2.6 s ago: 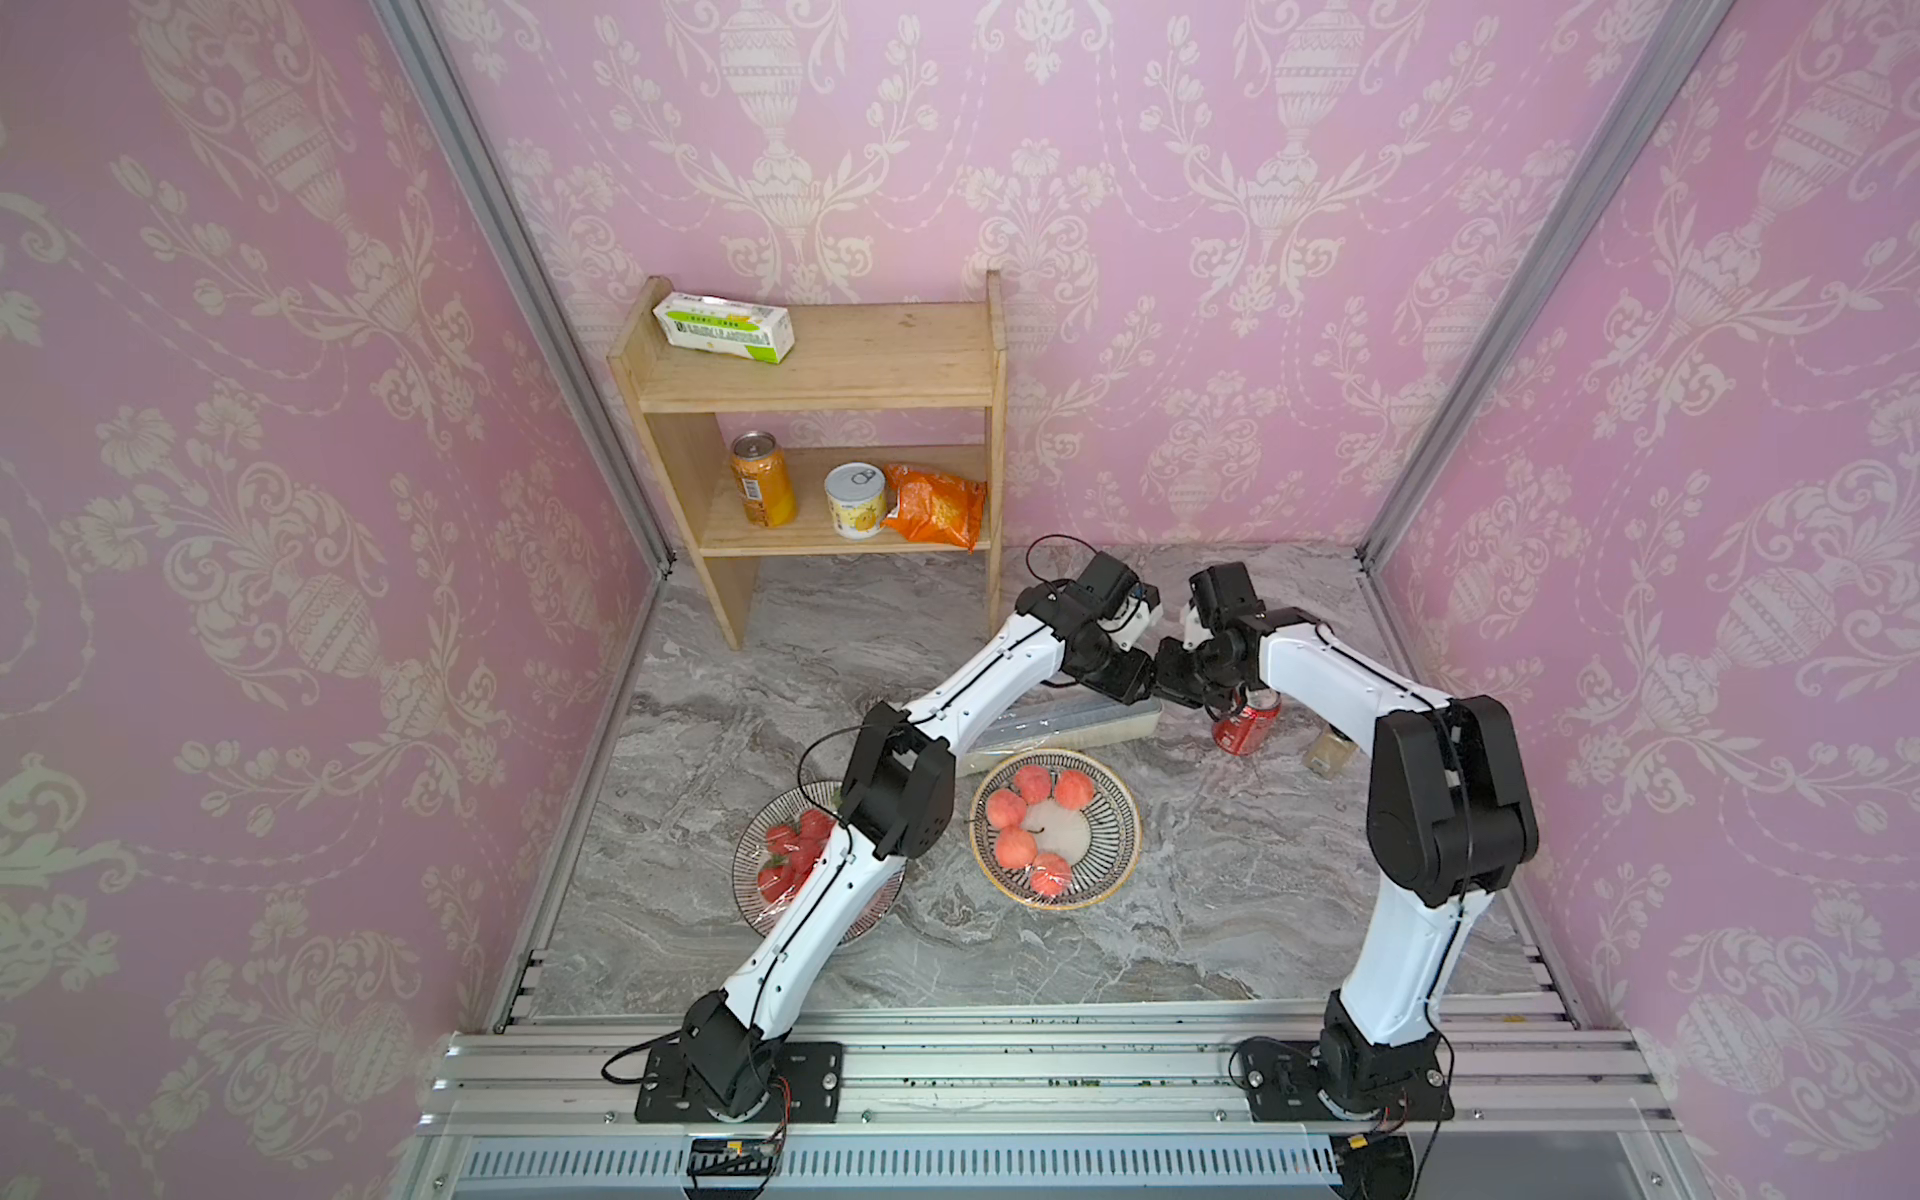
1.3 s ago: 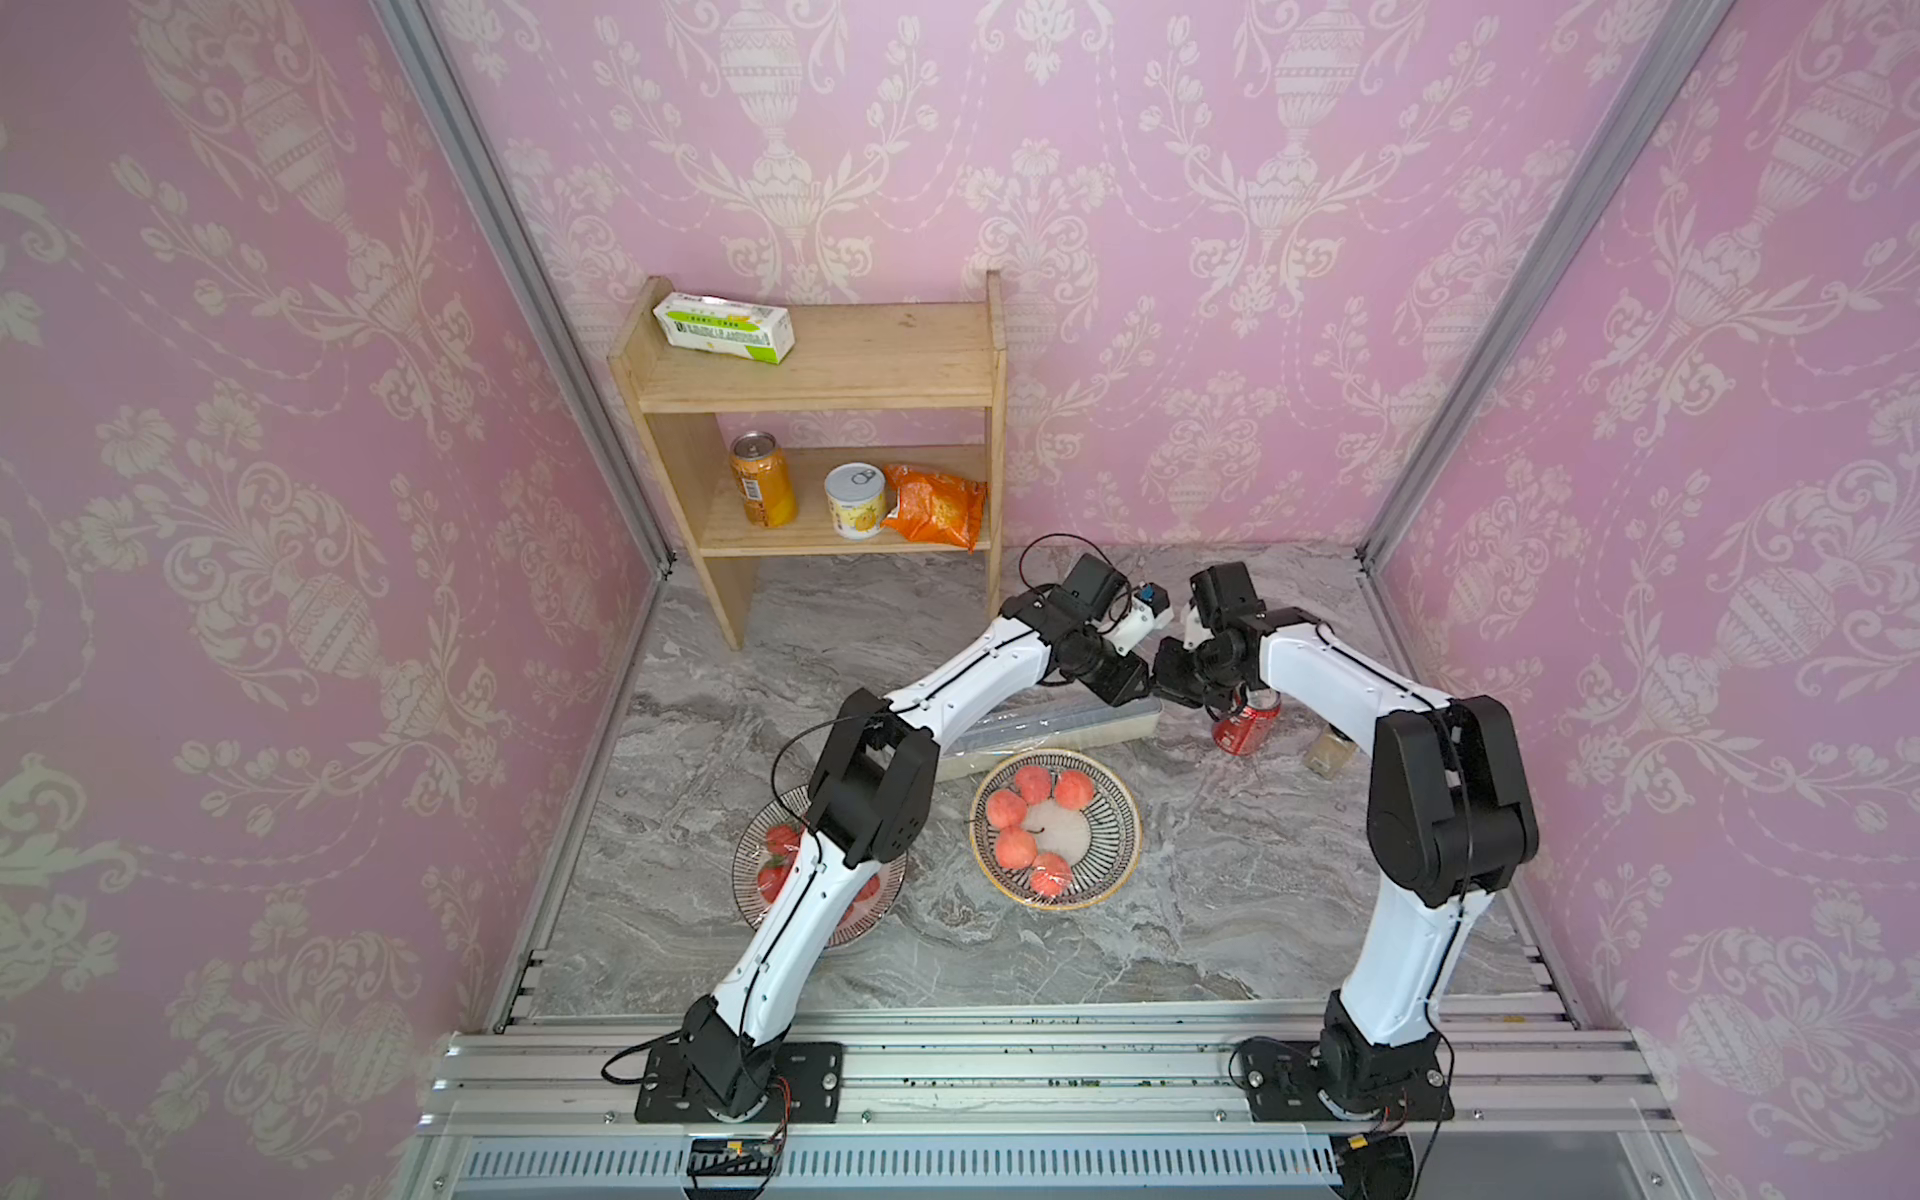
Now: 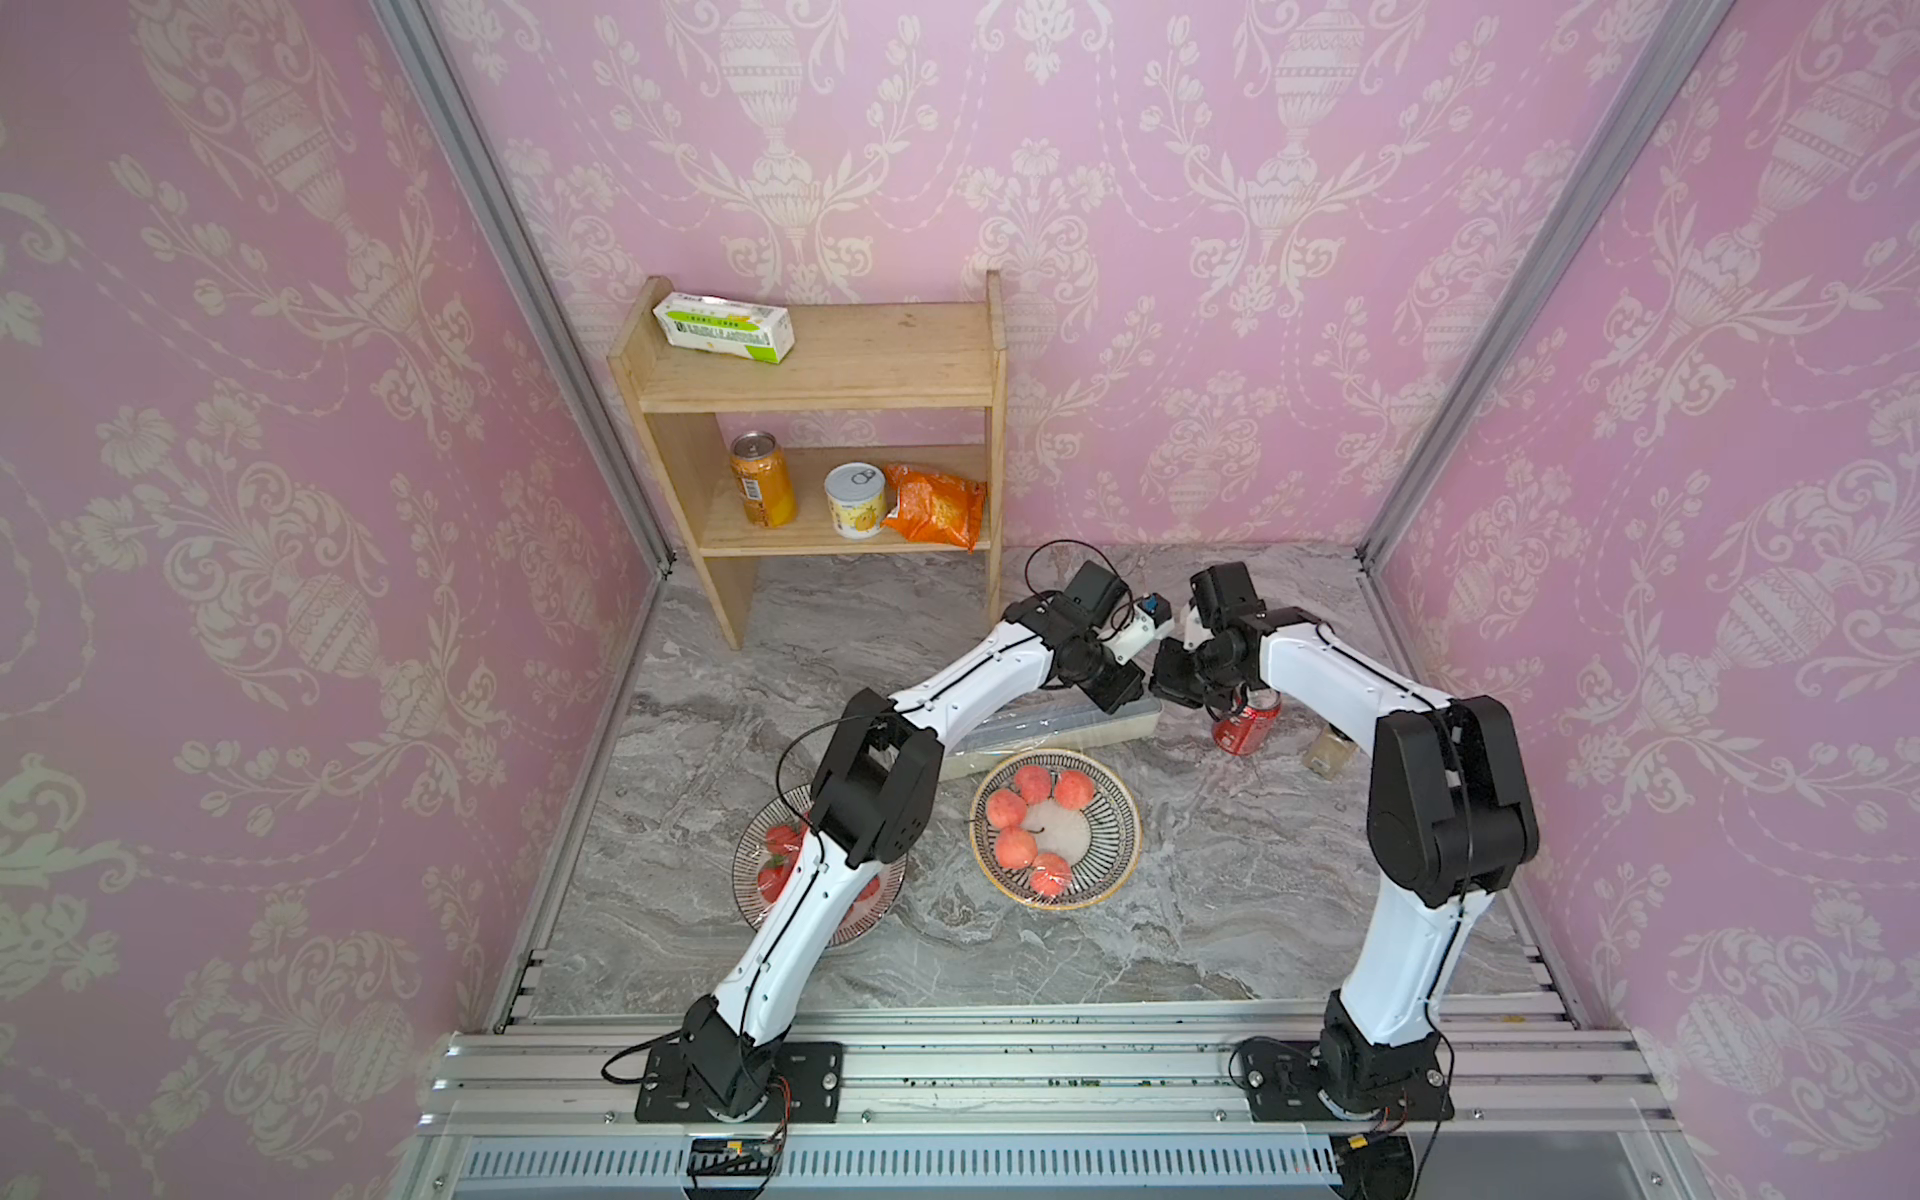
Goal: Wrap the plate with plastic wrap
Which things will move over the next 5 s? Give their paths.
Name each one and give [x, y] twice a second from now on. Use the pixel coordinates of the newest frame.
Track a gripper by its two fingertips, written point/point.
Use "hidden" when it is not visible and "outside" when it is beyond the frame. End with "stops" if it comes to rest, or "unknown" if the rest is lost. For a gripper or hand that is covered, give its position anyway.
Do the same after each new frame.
robot's left gripper: [1130, 687]/[1137, 694] [1121, 691]/[1126, 697] [1098, 697]/[1102, 702] [1051, 712]/[1056, 718] [1002, 732]/[1008, 738] [943, 756]/[951, 762] [965, 711]/[988, 723] [984, 723]/[1005, 736] [985, 726]/[1001, 736] [968, 732]/[983, 742] [921, 752]/[936, 762]

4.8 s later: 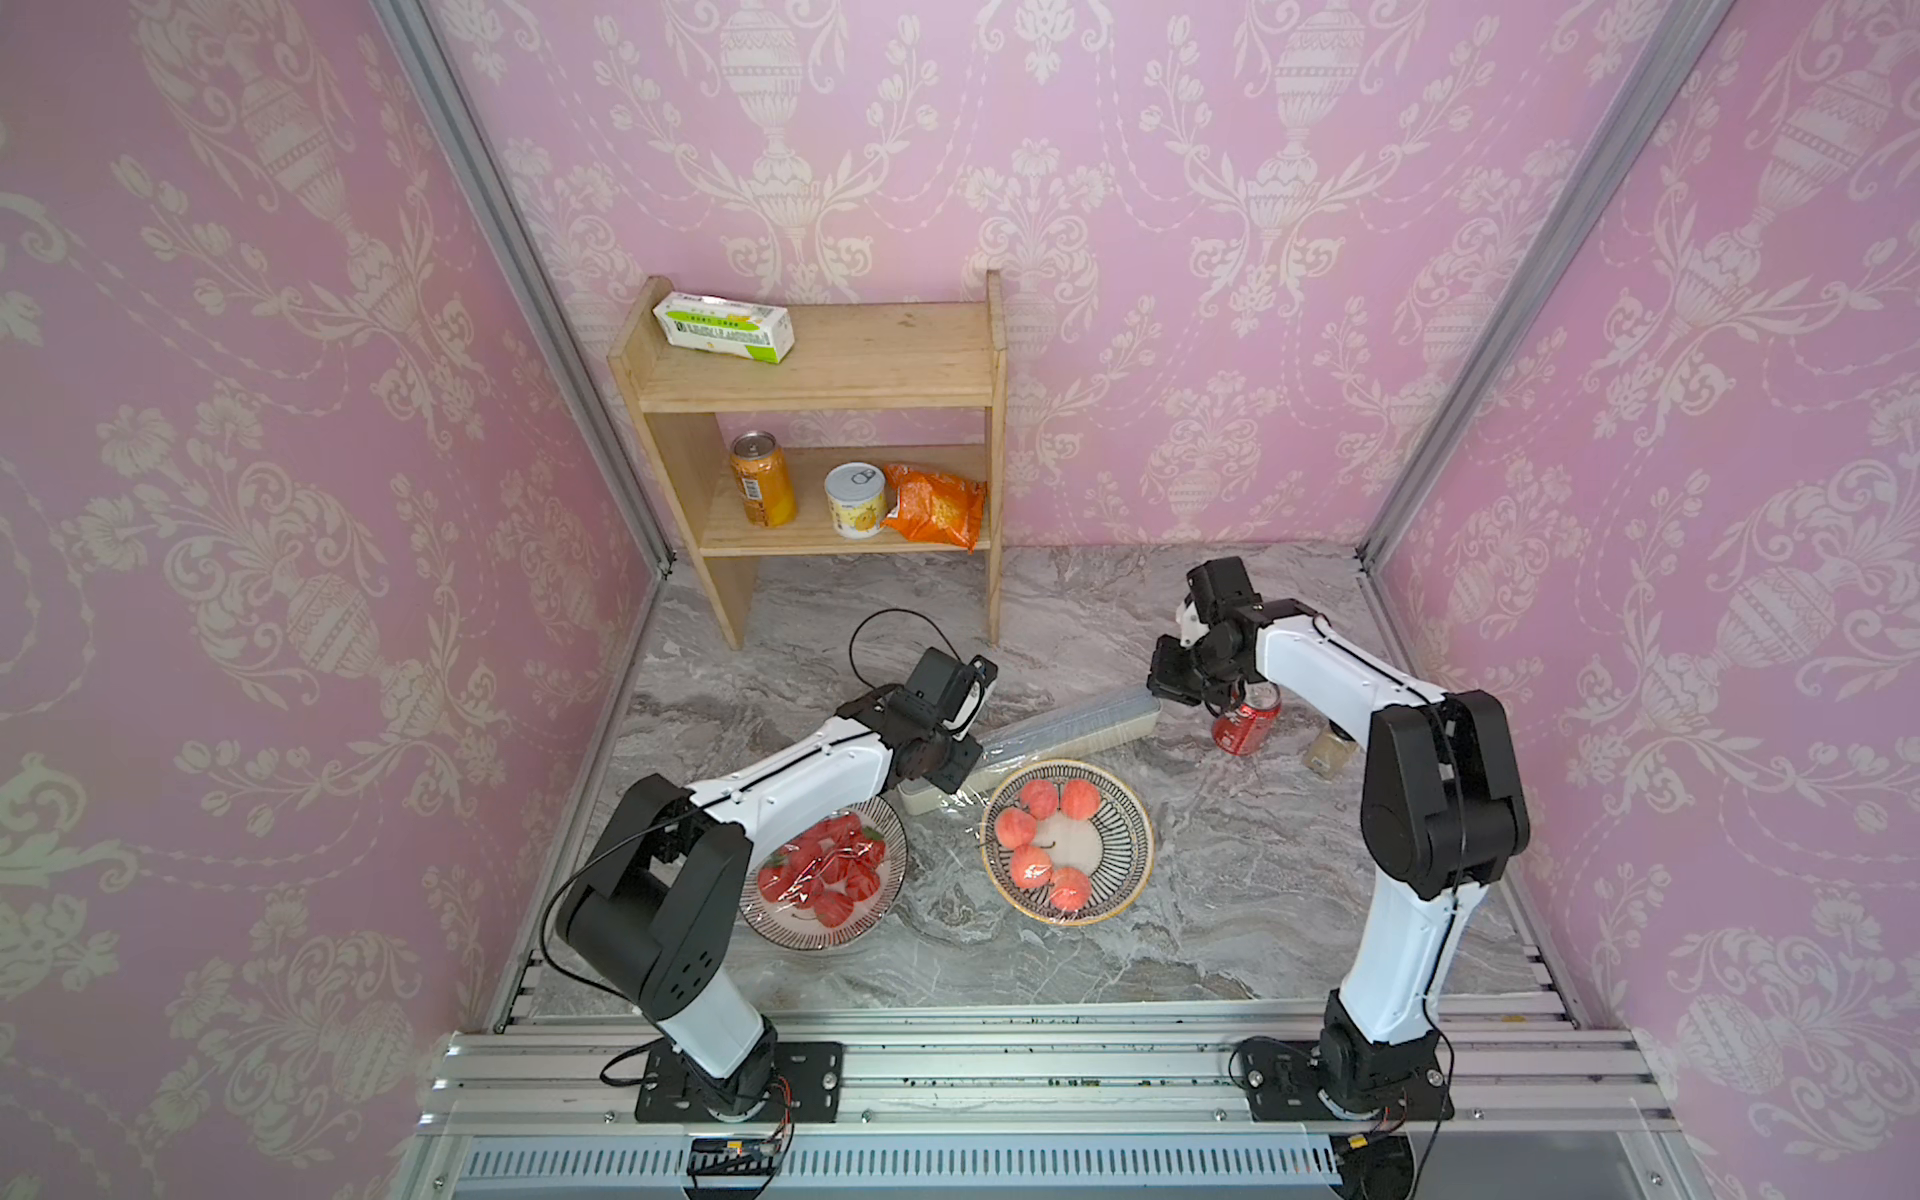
long plastic wrap dispenser: [1029, 747] [1029, 747] [1029, 747] [1028, 744] [1022, 730] [1020, 721] stops
robot's left gripper: [943, 743]/[958, 754] [903, 751]/[922, 762] [864, 757]/[927, 757] [926, 798]/[974, 764] [921, 764]/[964, 729] [918, 726]/[965, 697] [923, 727]/[974, 704] [961, 785]/[1006, 756] [974, 799]/[1016, 769] [986, 801]/[1028, 770] [977, 771]/[1021, 743]
robot's right gripper: [1157, 691]/[1158, 691] [1157, 691]/[1158, 691] [1154, 690]/[1156, 691] [1153, 690]/[1156, 691] [1152, 691]/[1155, 692] [1146, 673]/[1154, 675] [1128, 657]/[1168, 666] [1054, 722]/[1091, 730] [1060, 727]/[1098, 737] [1064, 771]/[1100, 785] [1082, 781]/[1120, 805]

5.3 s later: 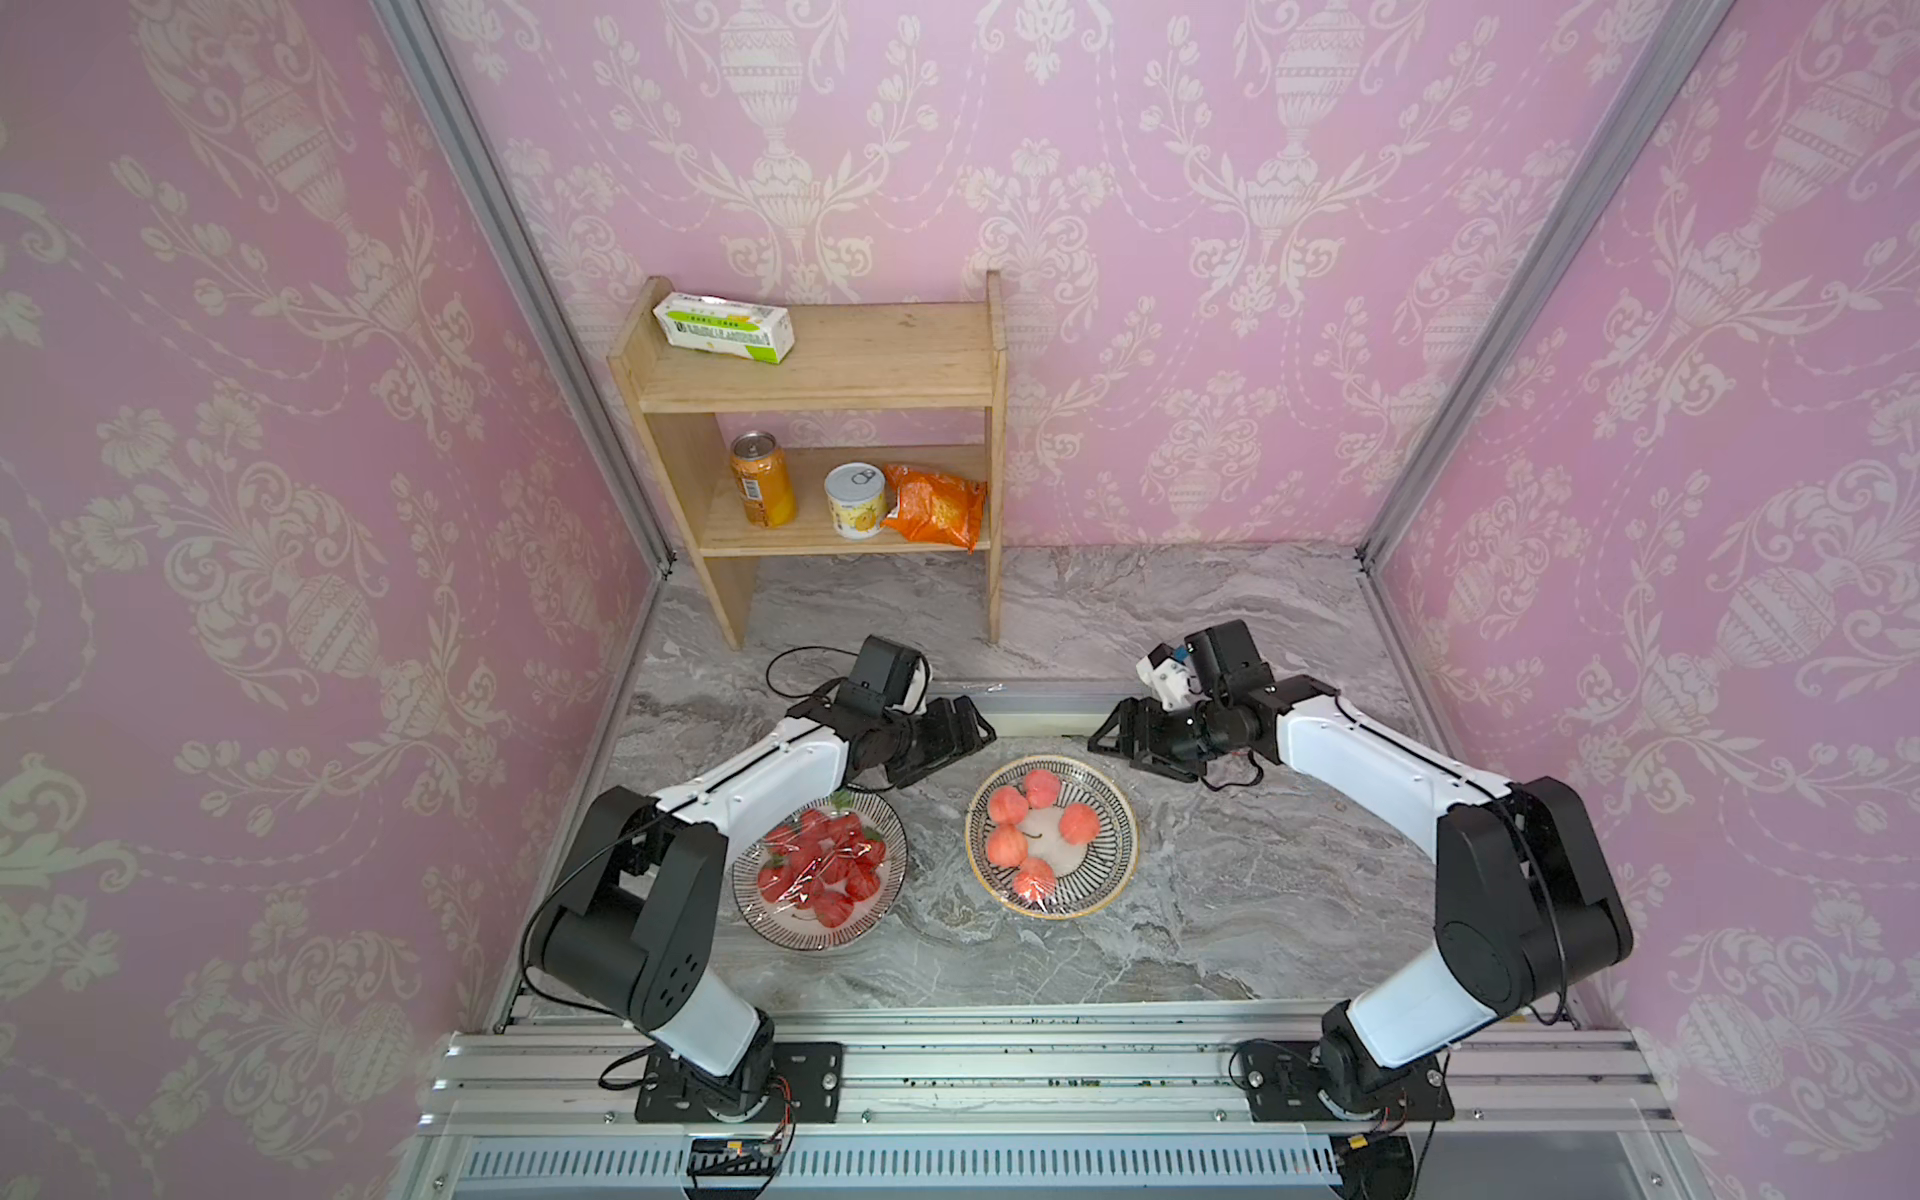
robot's left gripper: [945, 761]/[994, 736] [948, 822]/[998, 794] [971, 828]/[1019, 797] [978, 819]/[1025, 789] [981, 813]/[1027, 783] [983, 810]/[1027, 781] [981, 814]/[1026, 785] stops
robot's right gripper: [1088, 745]/[1128, 762] [1035, 724]/[1073, 735] [1031, 742]/[1068, 754] [1042, 774]/[1080, 787] [1018, 734]/[1056, 741] [1008, 753]/[1045, 762] [1013, 766]/[1050, 778] [1080, 773]/[1136, 793] [1058, 822]/[1116, 847] [1055, 770]/[1112, 794] [1093, 822]/[1155, 855]

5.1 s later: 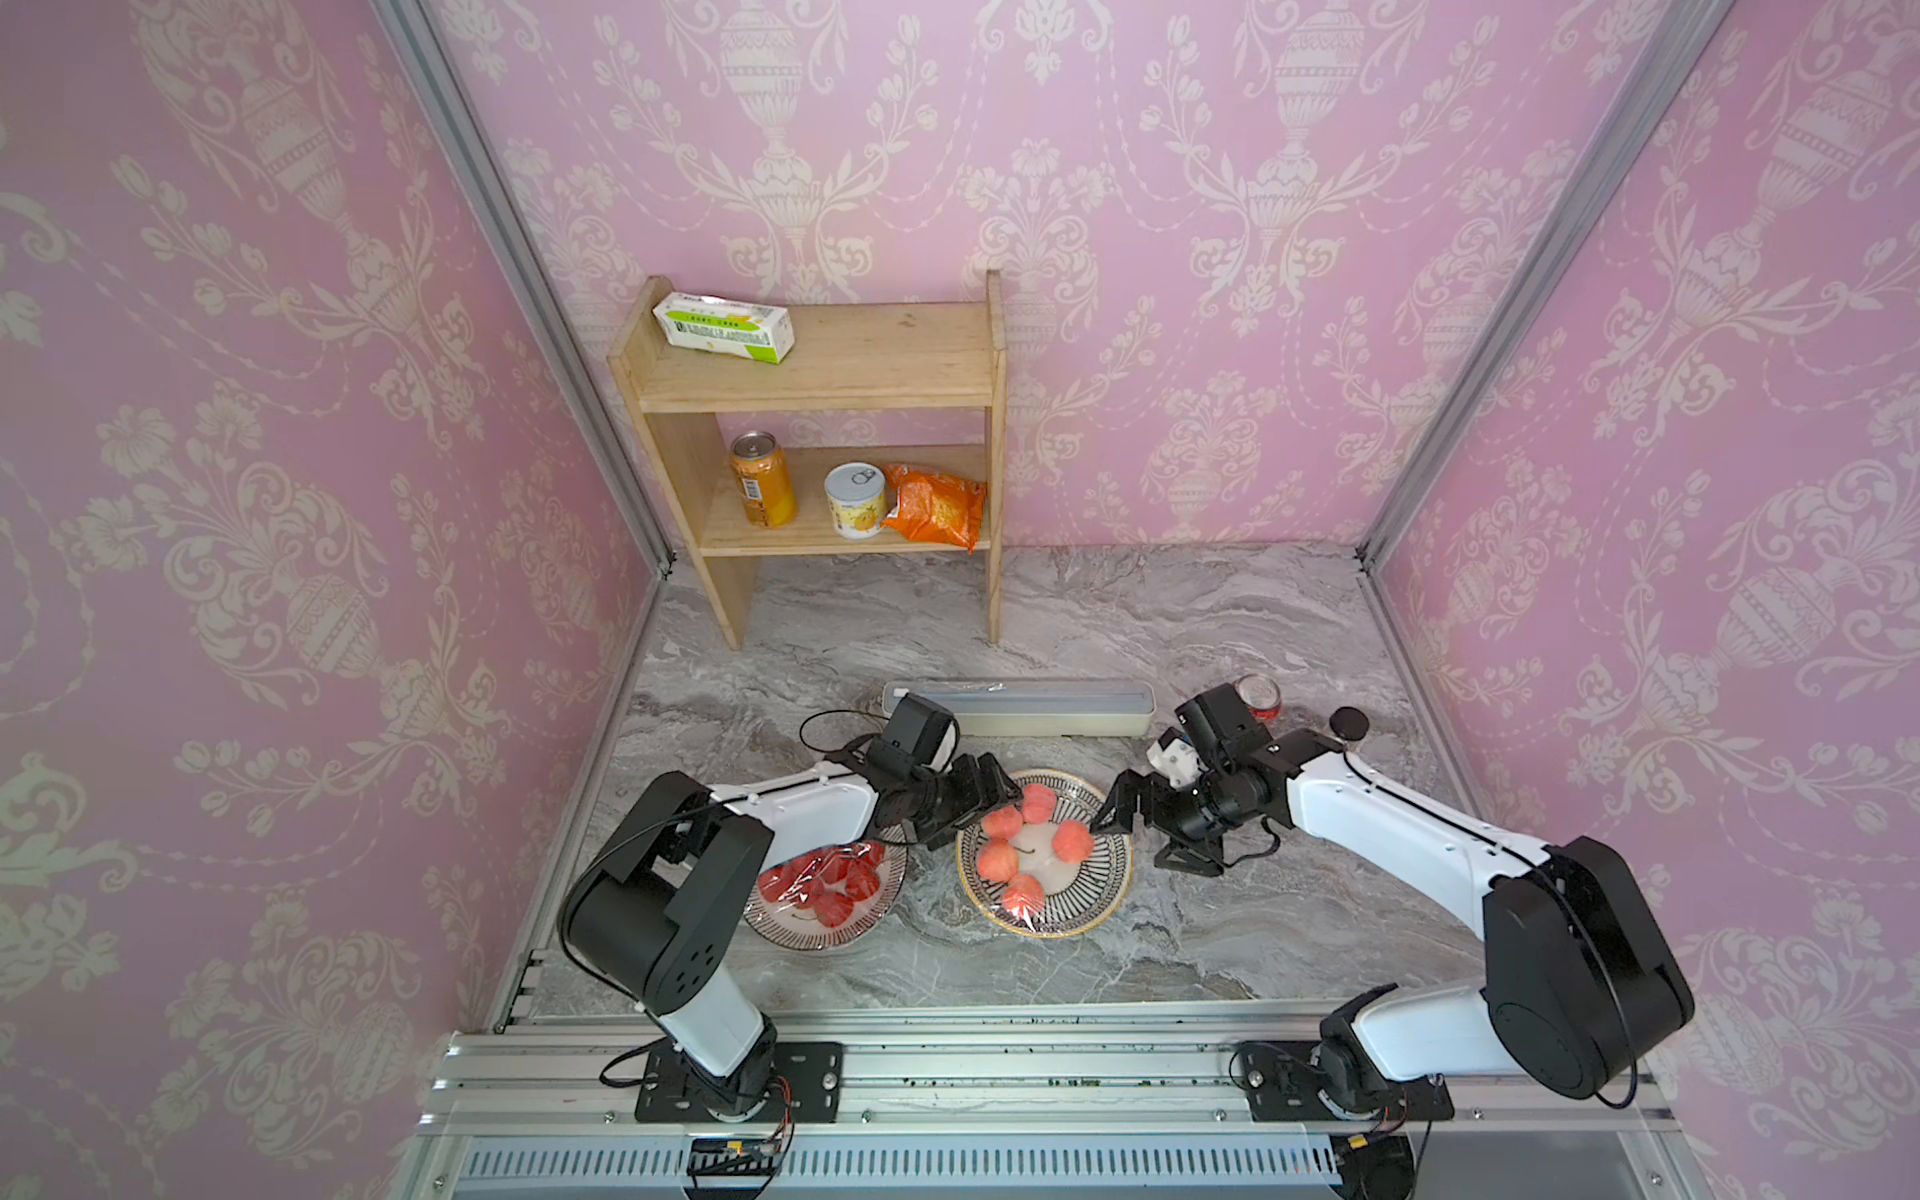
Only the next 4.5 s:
robot's left gripper: [975, 825]/[1020, 795] [975, 824]/[1020, 795] [974, 824]/[1020, 794] [972, 818]/[1017, 788] [920, 737]/[978, 709] [731, 676]/[808, 653] [703, 730]/[778, 709] [698, 729]/[772, 711] [727, 721]/[799, 710] [735, 726]/[805, 718]
robot's right gripper: [1091, 828]/[1153, 861] [1072, 834]/[1134, 869] [1053, 827]/[1114, 862] [1040, 800]/[1100, 832] [1092, 738]/[1155, 765] [1236, 712]/[1317, 734] [1260, 736]/[1340, 754] [1228, 721]/[1302, 728] stops

